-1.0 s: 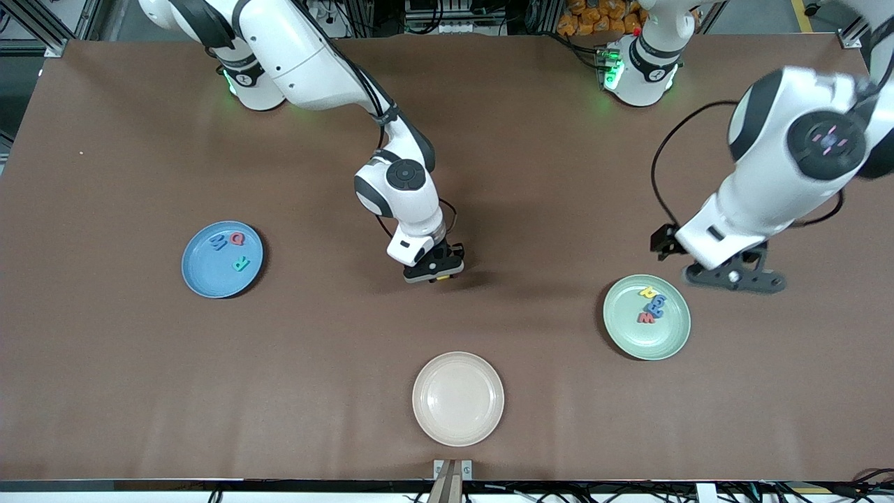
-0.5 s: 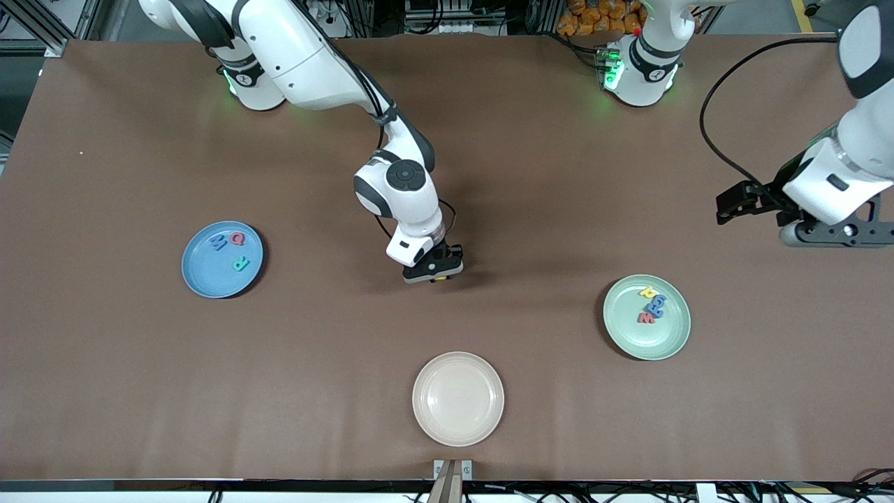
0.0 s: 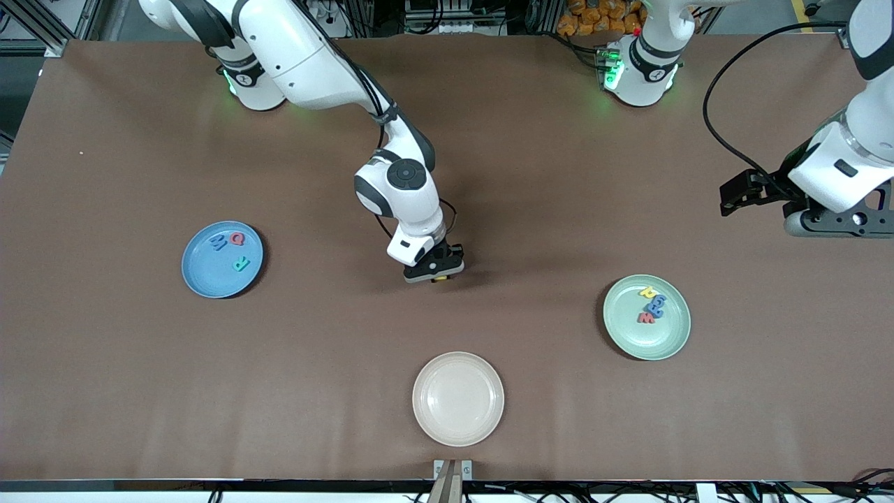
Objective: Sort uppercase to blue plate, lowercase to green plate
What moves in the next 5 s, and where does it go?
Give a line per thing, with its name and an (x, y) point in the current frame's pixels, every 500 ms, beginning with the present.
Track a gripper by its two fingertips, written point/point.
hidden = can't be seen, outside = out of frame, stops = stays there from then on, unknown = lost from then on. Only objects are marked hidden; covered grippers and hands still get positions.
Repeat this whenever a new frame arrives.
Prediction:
yellow letter H: (440, 277) hidden hidden (315, 309) (239, 286) (242, 278) (245, 269) stops
robot's left gripper: (724, 212)/(782, 214) (726, 205)/(786, 206) (727, 205)/(787, 206) (725, 204)/(785, 205) (717, 202)/(777, 205) (717, 201)/(776, 204) (716, 201)/(776, 203) (717, 201)/(777, 203) (719, 201)/(778, 203) (727, 187)/(789, 189) (732, 184)/(794, 184)
robot's right gripper: (434, 280)/(447, 277) (425, 282)/(438, 279) (387, 296)/(400, 292) (306, 313)/(320, 307) (228, 287)/(241, 281) (231, 269)/(247, 262) (203, 278)/(237, 266) (133, 258)/(181, 251) (71, 212)/(127, 207) (77, 199)/(134, 200) (66, 196)/(124, 197)

